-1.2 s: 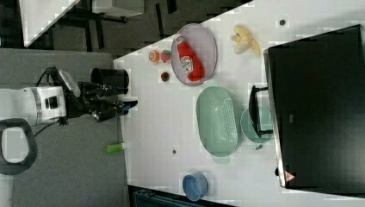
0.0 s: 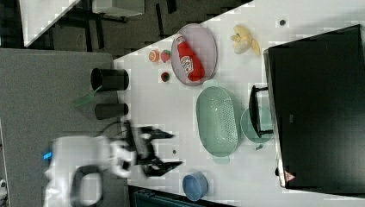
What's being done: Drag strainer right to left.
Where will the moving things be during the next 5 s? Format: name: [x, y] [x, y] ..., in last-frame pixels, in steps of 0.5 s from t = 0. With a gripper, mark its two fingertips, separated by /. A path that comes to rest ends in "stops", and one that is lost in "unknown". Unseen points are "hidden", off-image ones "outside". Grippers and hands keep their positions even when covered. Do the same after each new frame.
green oval strainer: [218, 122] [218, 122] [218, 122] [215, 122] [209, 122] [202, 122] [190, 123] [178, 124] [168, 125] [161, 125] [155, 125]
black robot gripper: [175, 136]/[183, 162] [192, 119]/[200, 143] [208, 109]/[214, 132] [213, 110]/[217, 132] [206, 110]/[209, 132] [199, 110]/[201, 132] [188, 112]/[190, 133] [177, 114]/[179, 134] [169, 115]/[170, 134] [163, 115]/[164, 133] [156, 115]/[157, 133]

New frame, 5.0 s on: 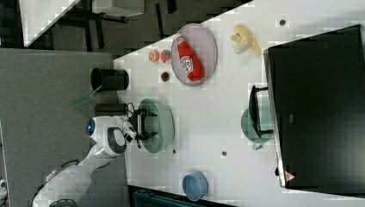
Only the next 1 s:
black robot gripper: [157, 115]/[158, 133] [142, 113]/[146, 132] [126, 110]/[135, 131]

